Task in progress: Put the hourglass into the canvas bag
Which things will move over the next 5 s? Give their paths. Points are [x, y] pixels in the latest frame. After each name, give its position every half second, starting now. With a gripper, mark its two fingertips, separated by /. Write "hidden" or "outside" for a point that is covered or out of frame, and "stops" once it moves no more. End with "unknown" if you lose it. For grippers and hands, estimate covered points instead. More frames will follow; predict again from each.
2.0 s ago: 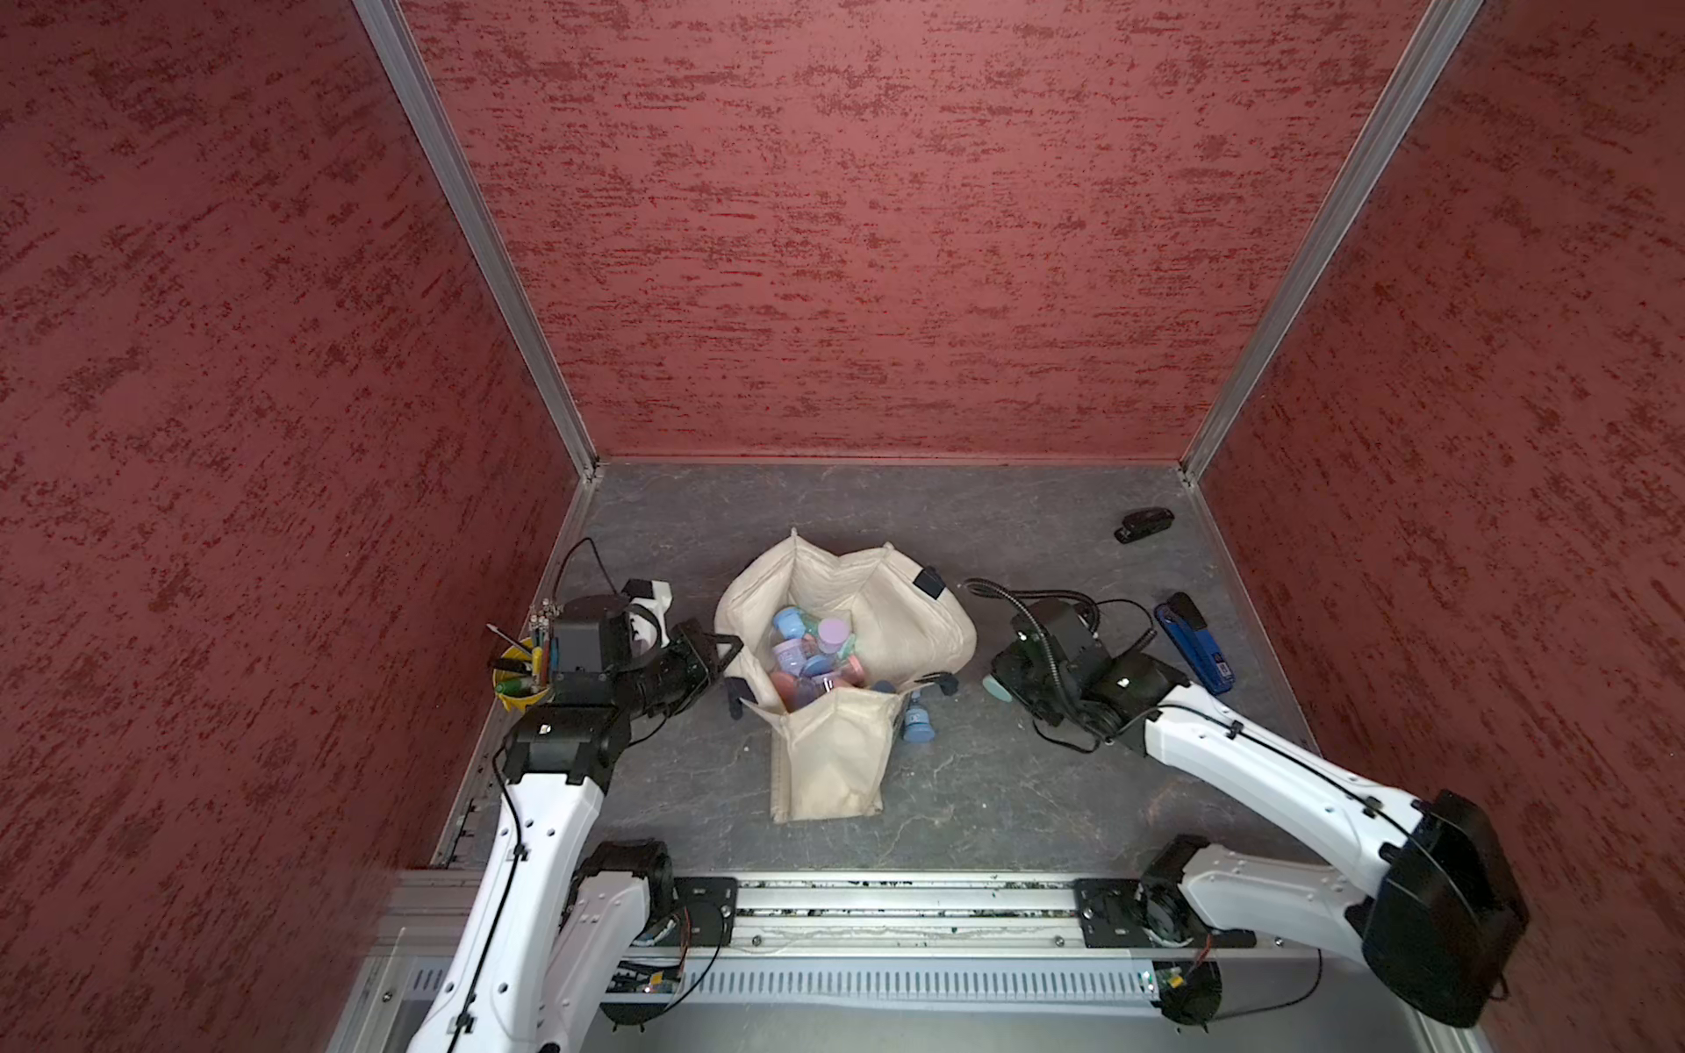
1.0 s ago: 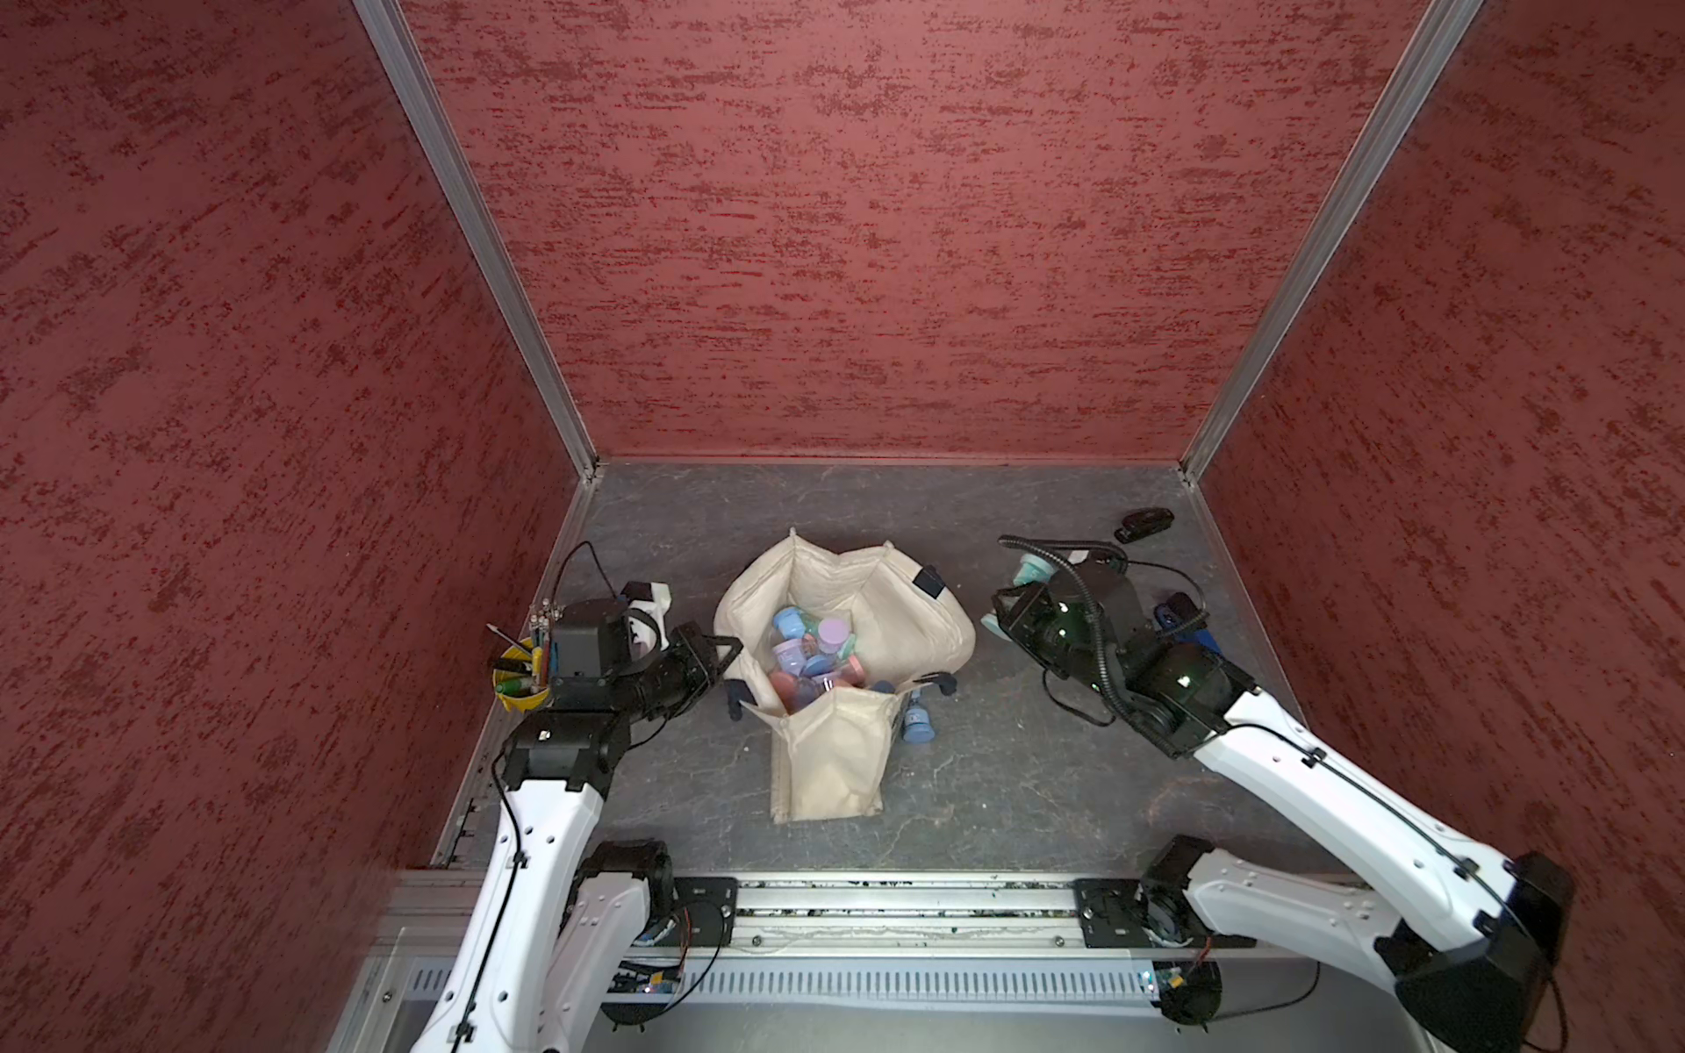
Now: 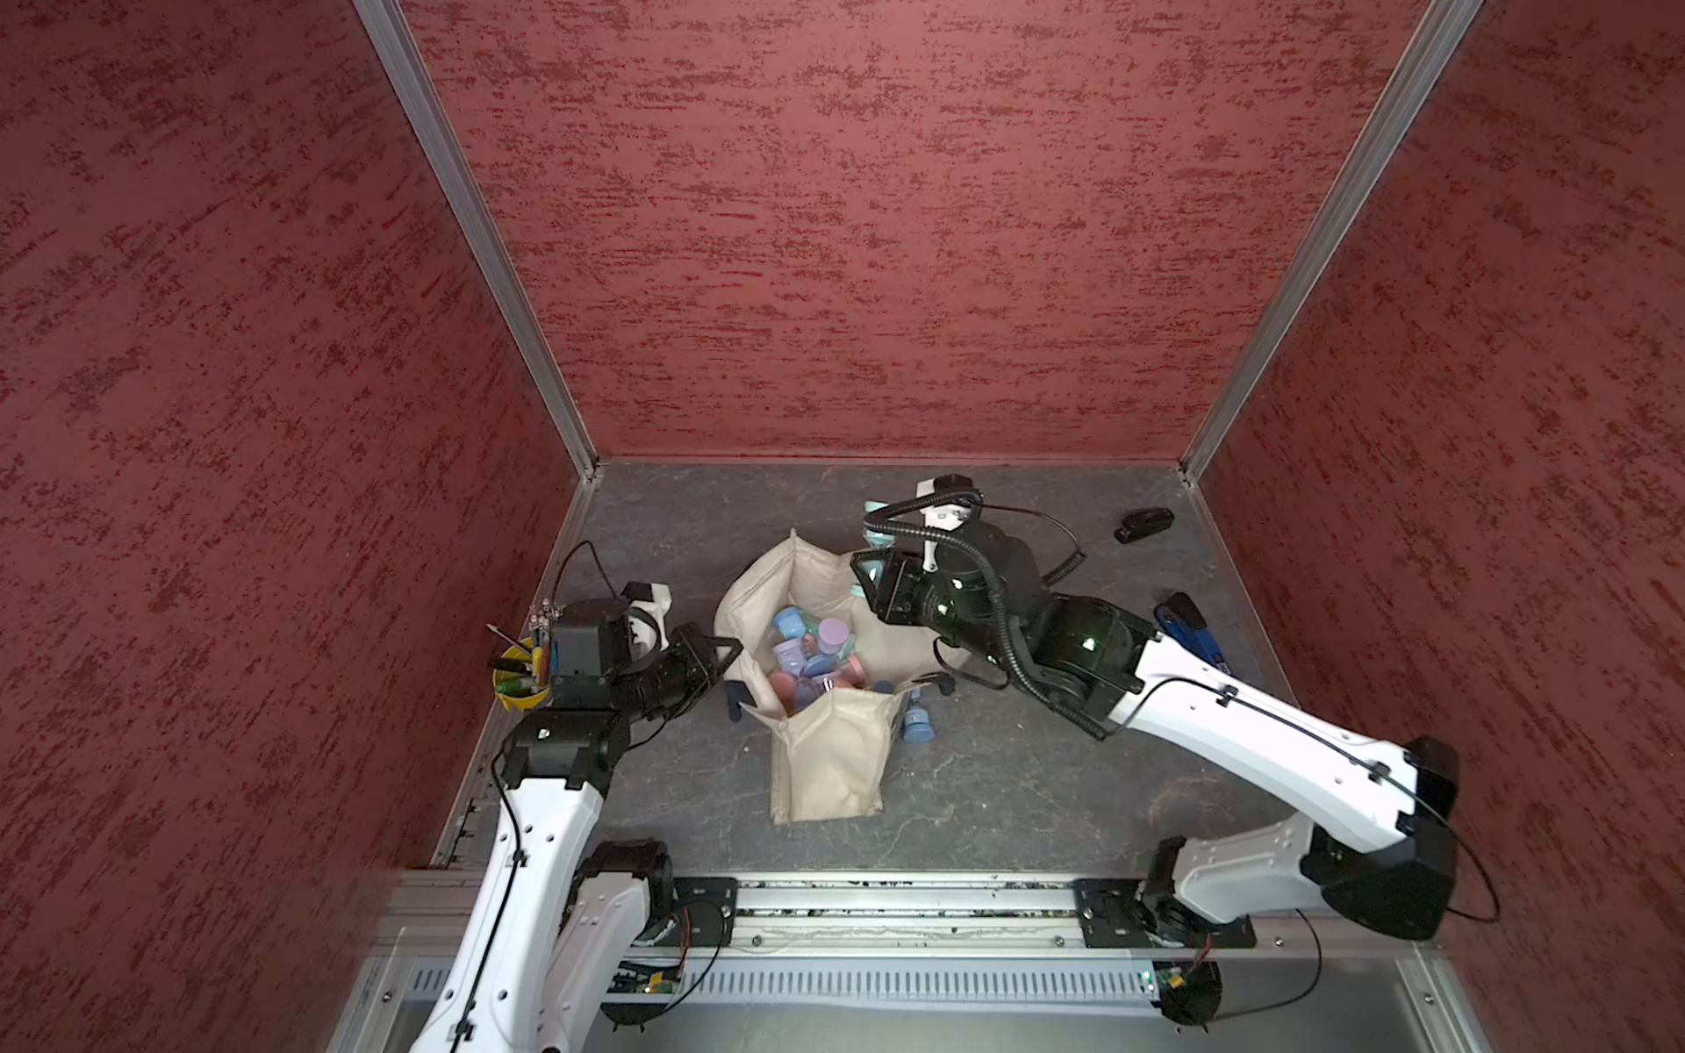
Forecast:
teal hourglass: [877, 550] [840, 558] [823, 585] [818, 612] [815, 635] [817, 649] stops
right gripper: [856, 558]/[882, 571] [824, 569]/[850, 577] [810, 601]/[836, 603] [804, 626]/[830, 632] [801, 644]/[826, 656] [818, 634]/[840, 655] [868, 592]/[879, 633] [931, 671]/[943, 712] [923, 740]/[938, 779] [909, 726]/[923, 762] [901, 703]/[915, 734]

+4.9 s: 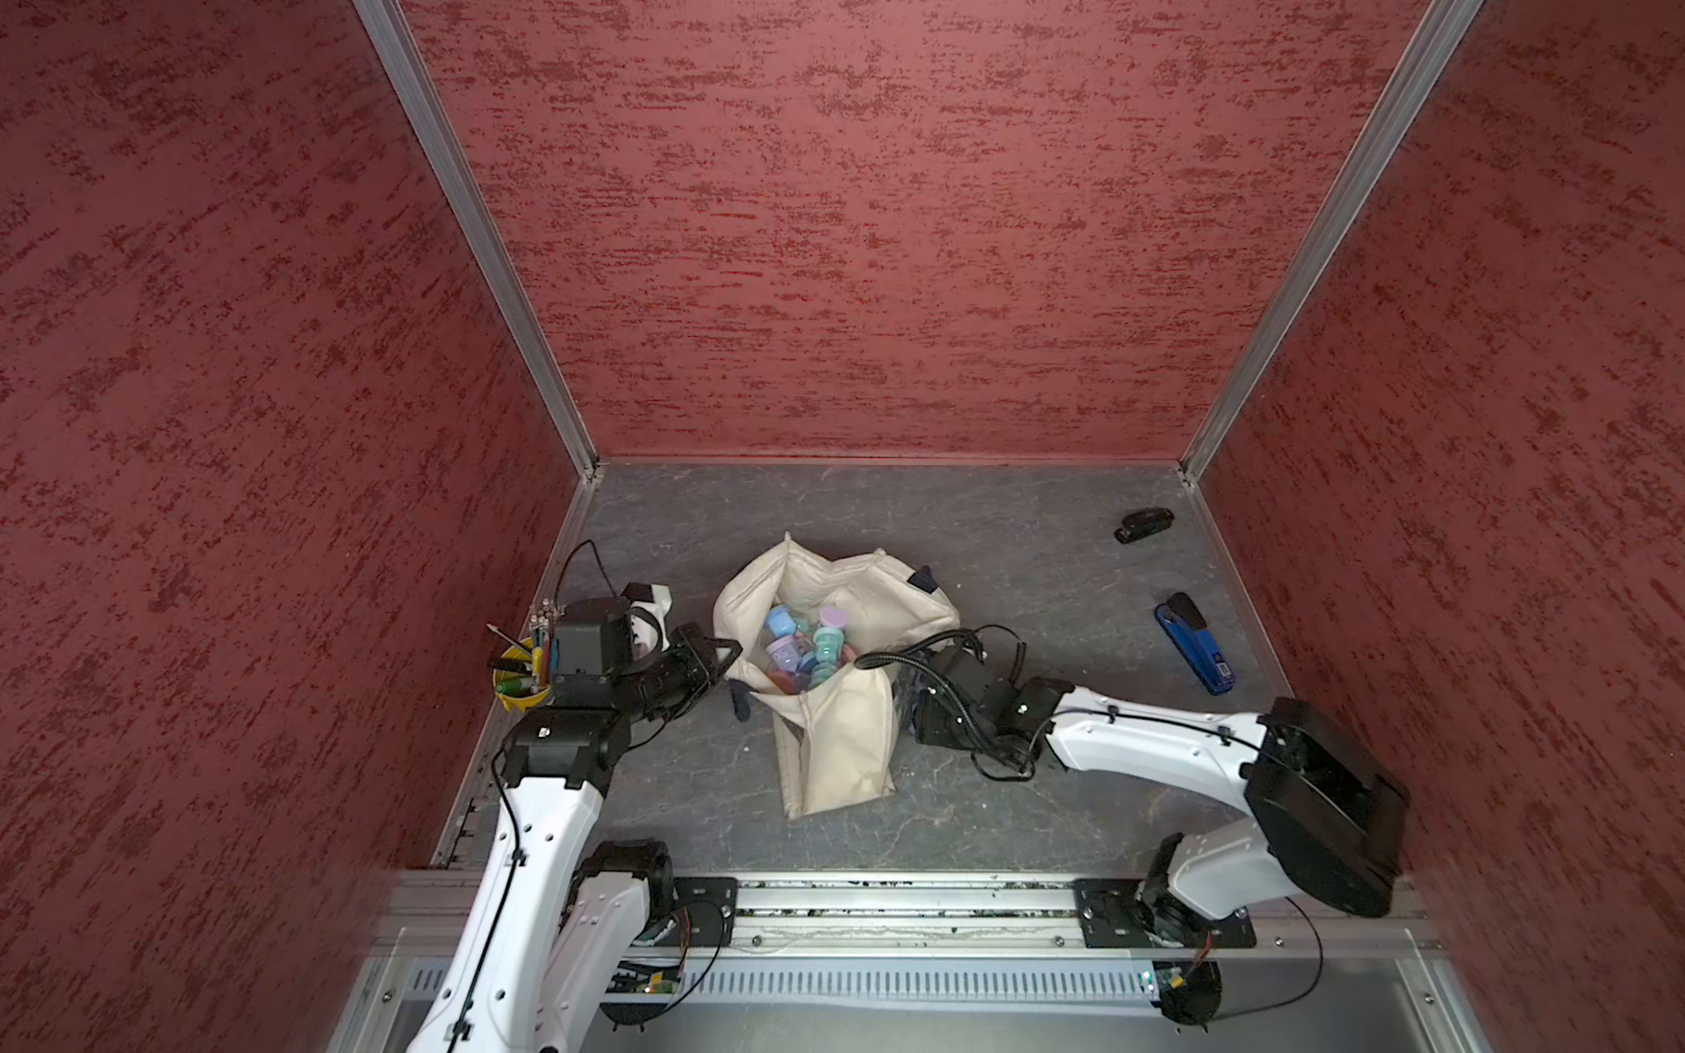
blue hourglass: hidden hidden hidden hidden [1005, 719] [1021, 642] [1008, 567] [935, 540] [850, 538] [825, 569] [819, 600]
right gripper: [903, 703]/[919, 737] [912, 704]/[923, 731] [954, 708]/[966, 735] [981, 708]/[996, 734] [992, 700]/[1010, 726] [1004, 638]/[1025, 659] [989, 577]/[1013, 592] [919, 552]/[944, 564] [836, 552]/[862, 559] [814, 587]/[840, 588] [811, 618]/[835, 614]

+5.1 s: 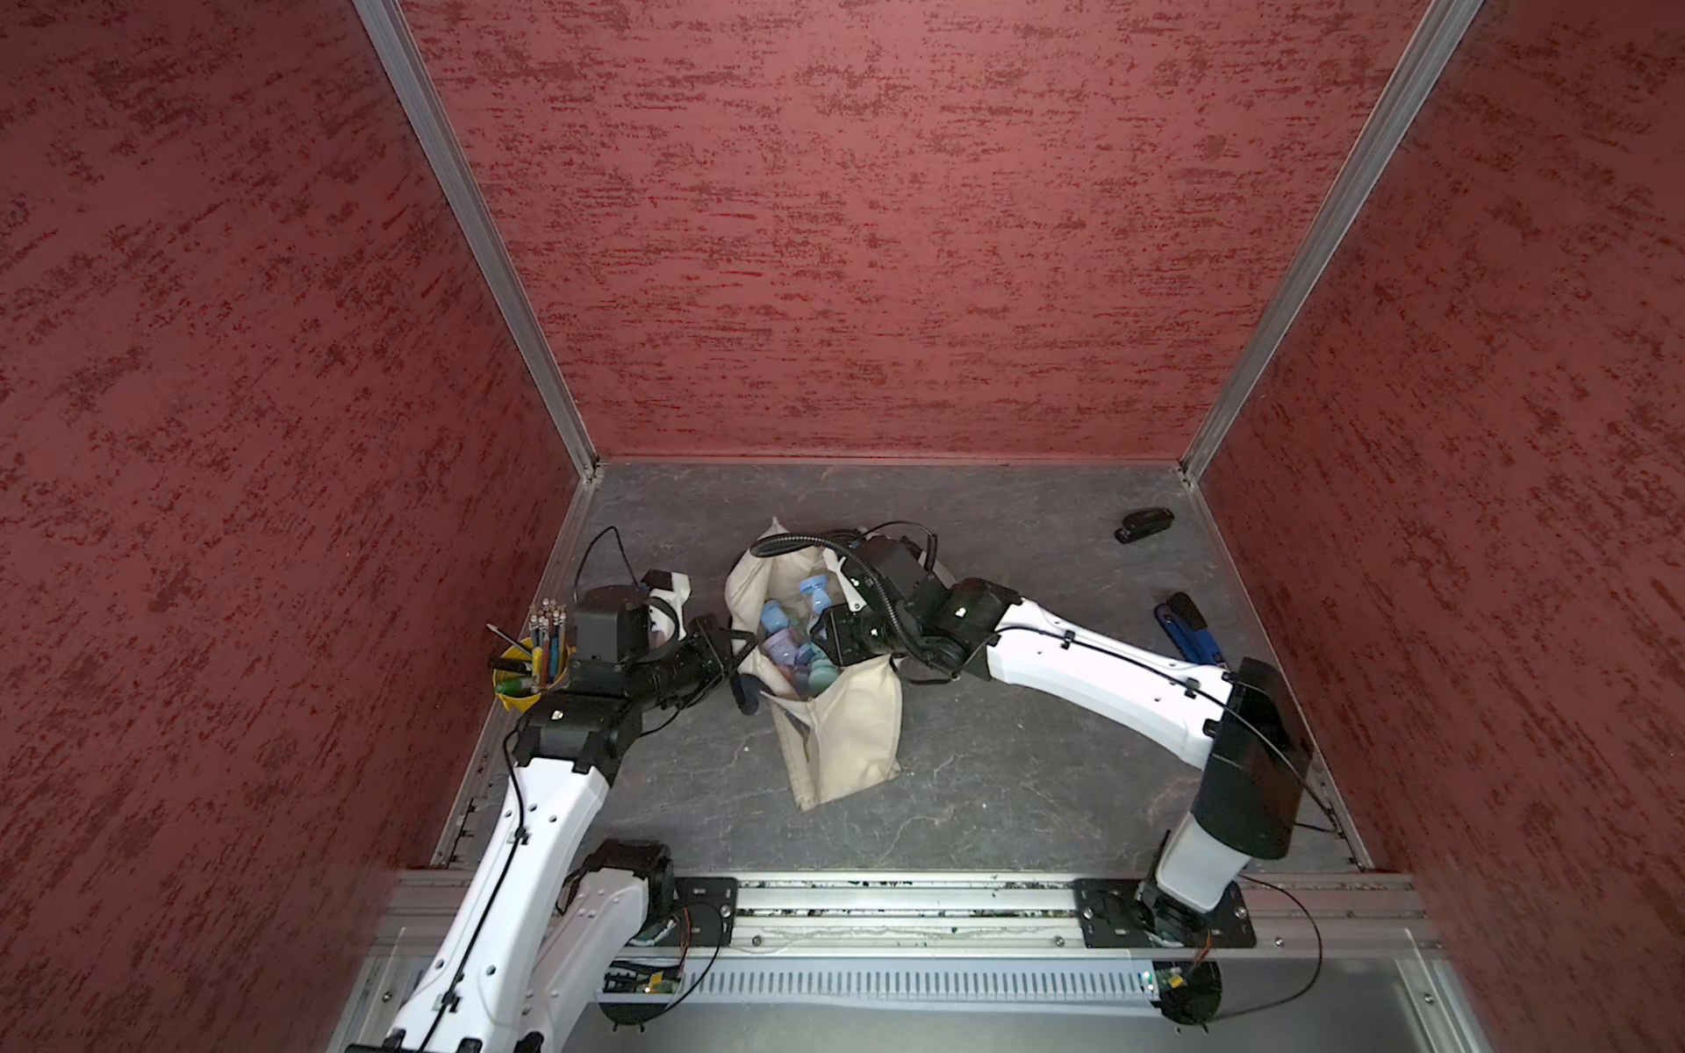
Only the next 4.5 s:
blue hourglass: [819, 605] [813, 628] [811, 637] [808, 658] [803, 674] stops
left gripper: [756, 634]/[753, 642] [752, 633]/[749, 640] [750, 632]/[748, 640] [750, 632]/[748, 640] [750, 629]/[748, 640] [758, 600]/[745, 632] [702, 598]/[707, 630] [645, 595]/[669, 629] [650, 590]/[690, 616] [648, 590]/[690, 611]
right gripper: [811, 624]/[835, 619] [803, 646]/[829, 641] [800, 655]/[827, 650] [798, 642]/[821, 666] [819, 600]/[840, 640] [979, 561]/[979, 627] [1053, 594]/[1070, 619] [1127, 627]/[1161, 611] [1114, 598]/[1158, 608] [1116, 579]/[1158, 605]

